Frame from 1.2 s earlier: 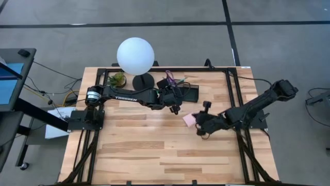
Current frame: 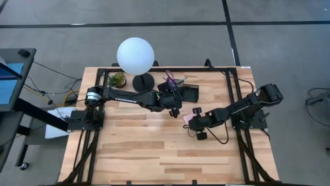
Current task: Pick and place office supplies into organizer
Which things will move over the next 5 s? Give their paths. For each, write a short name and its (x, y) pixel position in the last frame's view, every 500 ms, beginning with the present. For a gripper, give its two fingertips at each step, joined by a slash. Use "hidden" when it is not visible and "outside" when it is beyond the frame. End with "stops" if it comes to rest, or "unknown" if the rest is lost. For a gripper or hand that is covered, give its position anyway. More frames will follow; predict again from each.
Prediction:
pink sticky note pad: (190, 119) (191, 108) (192, 97) stops
robot's left gripper: (175, 94)/(176, 98) (174, 94)/(176, 98) (174, 94)/(175, 98) (174, 94)/(176, 98) (174, 94)/(176, 98) (174, 94)/(176, 98) (159, 92)/(161, 97) (121, 96)/(124, 101) (124, 119)/(124, 124) (130, 121)/(129, 126) (122, 113)/(121, 118)
robot's right gripper: (193, 126)/(192, 123) (189, 119)/(189, 119) (190, 104)/(190, 104) (194, 93)/(194, 93) (190, 98)/(190, 98) (188, 99)/(188, 96) (196, 96)/(197, 93) (220, 105)/(221, 101) (221, 119)/(219, 116) (216, 119)/(215, 115) (214, 118)/(213, 114)

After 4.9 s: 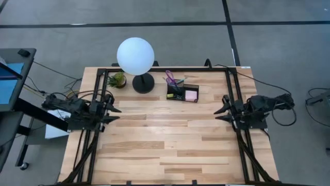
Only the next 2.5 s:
robot's left gripper: (121, 112)/(120, 117) (124, 115)/(123, 120) (127, 115)/(126, 120) stops
robot's right gripper: (216, 118)/(215, 114) (211, 119)/(210, 116) stops

